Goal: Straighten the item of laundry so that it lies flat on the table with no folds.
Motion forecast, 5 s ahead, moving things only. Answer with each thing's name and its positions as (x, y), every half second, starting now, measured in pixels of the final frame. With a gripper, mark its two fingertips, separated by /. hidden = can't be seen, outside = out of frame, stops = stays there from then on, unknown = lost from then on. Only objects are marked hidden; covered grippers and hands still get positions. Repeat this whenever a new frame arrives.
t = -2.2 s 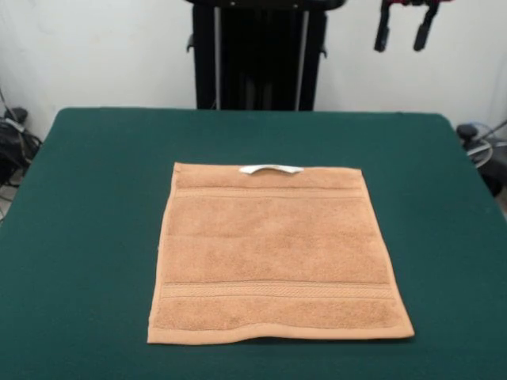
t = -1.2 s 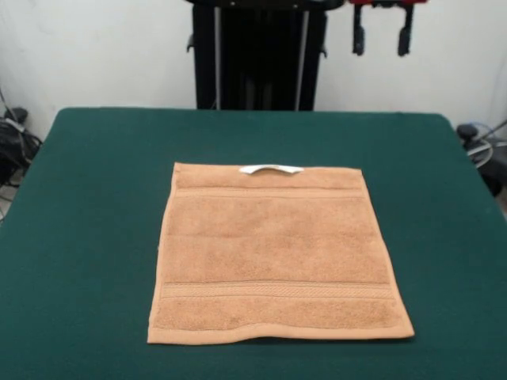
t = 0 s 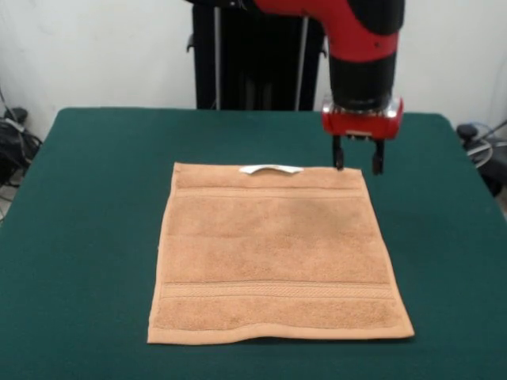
peach towel: (275, 253) (275, 253) (275, 253) (275, 253) (275, 253) (275, 253) (277, 255) (279, 257) (279, 258) (280, 261) (282, 264)
gripper: (375, 168)/(346, 166) (389, 189)/(360, 185) (409, 186)/(380, 181) (380, 199)/(351, 191) (338, 208)/(310, 198) (318, 224)/(291, 213) (304, 248)/(277, 237) (326, 270)/(297, 258) (325, 273)/(297, 262) (318, 272)/(301, 265) (312, 273)/(312, 273)

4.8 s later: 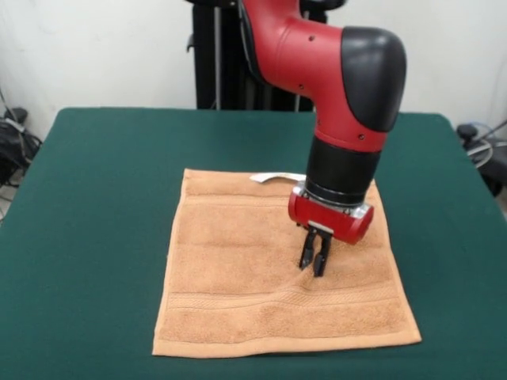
peach towel: (282, 264) (283, 264) (299, 266) (337, 265) (354, 257) (369, 236) (372, 202) (376, 192) (401, 153) (364, 159) (326, 192)
gripper: (311, 272)/(311, 272) (311, 273)/(311, 273) (330, 255)/(330, 255) (381, 227)/(381, 227) (393, 216)/(393, 216) (401, 180)/(401, 180) (403, 139)/(403, 139) (407, 128)/(407, 128) (425, 87)/(425, 87) (386, 87)/(386, 87) (319, 138)/(319, 138)

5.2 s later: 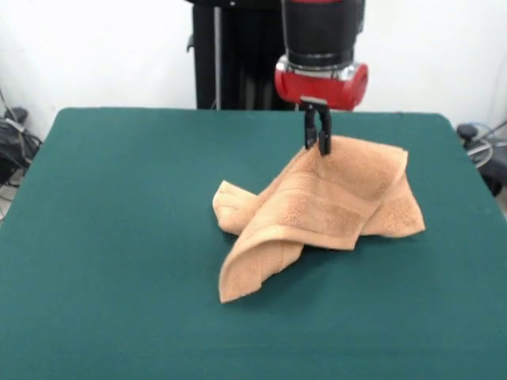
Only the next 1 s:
peach towel: (314, 207) (314, 214) (315, 220)
gripper: (318, 149)/(318, 149) (333, 167)/(333, 167) (331, 190)/(331, 190)

